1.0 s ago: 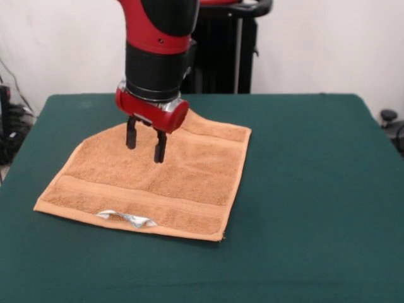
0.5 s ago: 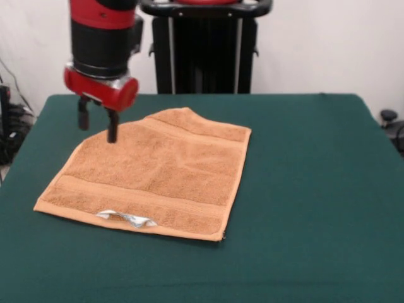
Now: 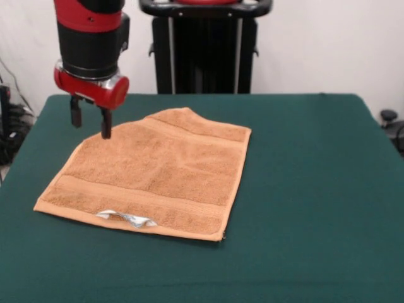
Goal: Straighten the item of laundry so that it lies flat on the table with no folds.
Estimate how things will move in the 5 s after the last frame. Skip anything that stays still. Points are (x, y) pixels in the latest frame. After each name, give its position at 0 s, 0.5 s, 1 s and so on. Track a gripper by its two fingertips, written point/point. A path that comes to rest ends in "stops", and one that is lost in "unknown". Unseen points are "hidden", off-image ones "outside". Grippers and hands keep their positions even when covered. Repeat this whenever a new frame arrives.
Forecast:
orange towel: (155, 176) (155, 176) (155, 176) (155, 176) (156, 177) (156, 177) (158, 195) (160, 232) (162, 256) (164, 259) (164, 259)
gripper: (100, 137)/(80, 128) (128, 152)/(104, 145) (141, 175)/(117, 168) (167, 205)/(144, 199) (169, 211)/(146, 206) (169, 211)/(146, 205) (172, 226)/(148, 220) (176, 273)/(149, 266) outside outside (177, 263)/(150, 255)

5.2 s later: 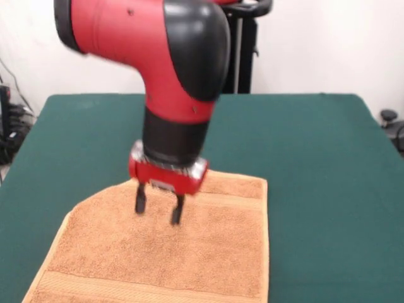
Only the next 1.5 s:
gripper: (170, 227)/(144, 218) (134, 168)/(112, 159) (132, 165)/(110, 156) (140, 169)/(118, 160)

